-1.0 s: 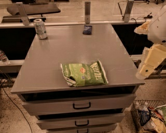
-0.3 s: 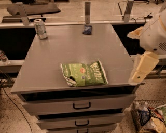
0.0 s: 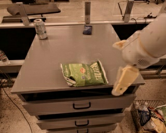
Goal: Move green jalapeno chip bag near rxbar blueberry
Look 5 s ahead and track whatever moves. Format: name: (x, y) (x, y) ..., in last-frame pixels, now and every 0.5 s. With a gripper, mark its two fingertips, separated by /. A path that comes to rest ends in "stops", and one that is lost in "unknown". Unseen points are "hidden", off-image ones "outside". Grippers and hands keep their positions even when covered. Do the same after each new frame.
green jalapeno chip bag: (84, 74) (84, 74) (84, 74) (84, 74) (83, 65) (84, 52) (88, 42) (91, 32) (92, 22) (97, 12) (102, 11)
robot gripper with yellow fingers: (115, 94)/(113, 45) (98, 96)/(96, 52) (85, 91)/(85, 57) (82, 82)/(82, 66) (82, 67)/(82, 57) (84, 52)/(84, 43) (88, 41)/(87, 33) (92, 31)/(90, 23) (93, 21)/(92, 13) (99, 11)/(97, 5) (104, 10)/(102, 4)

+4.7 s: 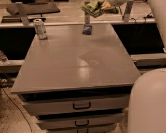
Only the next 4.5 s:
green jalapeno chip bag: (99, 9) (103, 12) (106, 18) (108, 22) (108, 24) (107, 26) (106, 28) stops
robot gripper with yellow fingers: (101, 9)/(100, 2) (105, 11)/(104, 5) (108, 17)/(107, 11) (109, 21)/(109, 15) (109, 25)/(108, 14) (107, 30)/(107, 11) (106, 34)/(106, 8) (113, 34)/(114, 5) (121, 33)/(122, 2) (126, 33)/(128, 1)

